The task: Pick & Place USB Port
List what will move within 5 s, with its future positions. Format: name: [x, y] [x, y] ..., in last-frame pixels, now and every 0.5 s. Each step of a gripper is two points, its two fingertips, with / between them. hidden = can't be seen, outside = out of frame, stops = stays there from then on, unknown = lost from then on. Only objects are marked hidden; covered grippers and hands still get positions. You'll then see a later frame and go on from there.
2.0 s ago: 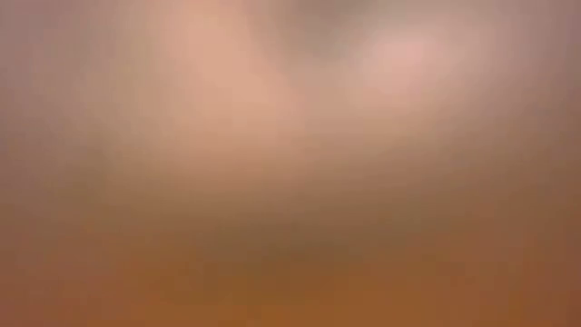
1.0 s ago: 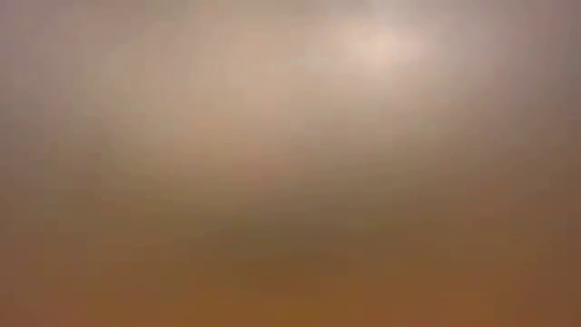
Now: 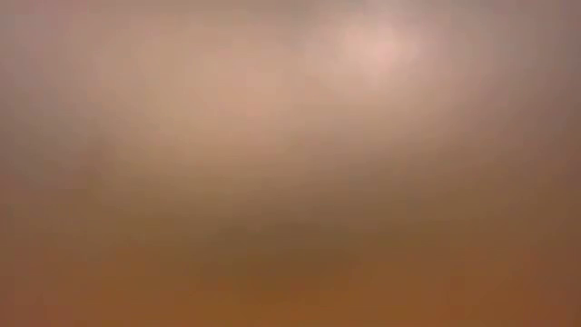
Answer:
robot's left gripper: outside outside outside [186, 20]/[185, 19] [201, 34]/[200, 33] [216, 21]/[216, 20] [219, 5]/[219, 4] [231, 26]/[230, 25] [215, 25]/[210, 18] outside outside

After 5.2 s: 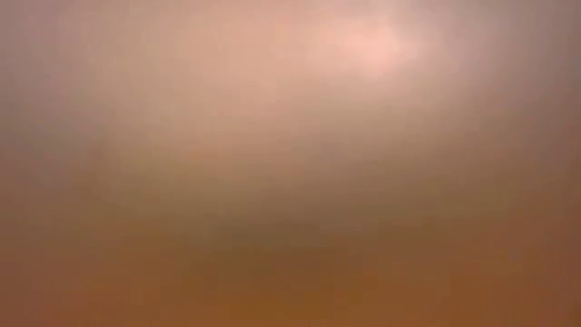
robot's left gripper: outside outside outside outside [206, 4]/[206, 3] outside outside outside outside outside outside

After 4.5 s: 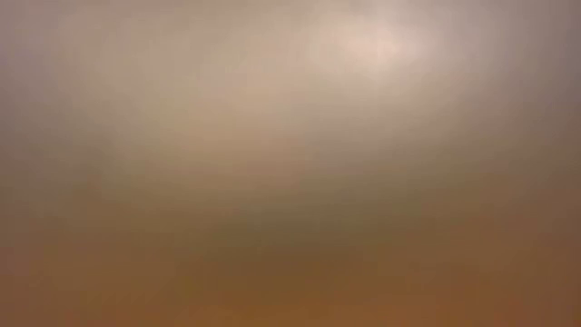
robot's left gripper: outside outside outside [96, 2]/outside [139, 124]/[131, 118] [200, 102]/[169, 76] outside outside outside outside [182, 6]/outside
robot's right gripper: outside outside outside [276, 3]/[291, 3] [277, 3]/[292, 2] [277, 3]/[292, 2] outside [262, 26]/[269, 41] [336, 125]/[347, 127] [386, 146]/[396, 146] [426, 182]/[427, 187]

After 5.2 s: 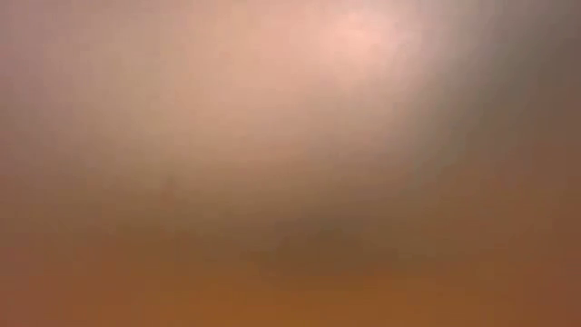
robot's left gripper: [182, 7]/outside [181, 6]/outside [181, 7]/outside [181, 7]/outside [181, 8]/outside [181, 14]/[177, 2] [174, 22]/[184, 22] [205, 29]/[218, 36] [206, 33]/[218, 42] stops
robot's right gripper: [428, 169]/[425, 180] [451, 192]/[451, 198] [455, 188]/[454, 197] [457, 213]/[457, 215] [421, 192]/[421, 192] [346, 101]/[346, 101] [324, 35]/[325, 35] [268, 40]/[269, 40] [256, 31]/[257, 31] [258, 30]/[259, 30] [256, 16]/[257, 16]

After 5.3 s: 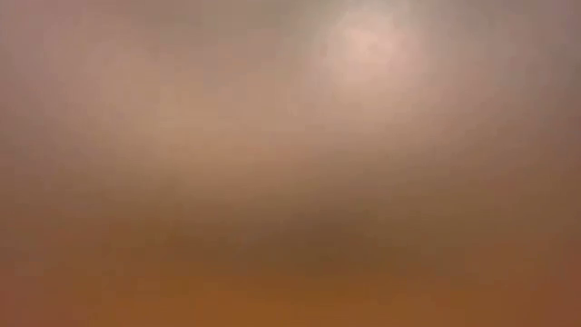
robot's left gripper: [202, 31]/[213, 42] [198, 25]/[210, 34] [206, 29]/[212, 34] [208, 31]/[211, 33] [193, 7]/[196, 8] outside outside outside [160, 85]/[162, 84] [39, 67]/[43, 65] outside
robot's right gripper: [256, 7]/[256, 7] [251, 0]/[252, 0] outside outside outside [290, 44]/[307, 32] [286, 38]/[303, 29] [286, 47]/[302, 38] [286, 63]/[301, 53] [299, 90]/[313, 80] [302, 90]/[316, 81]

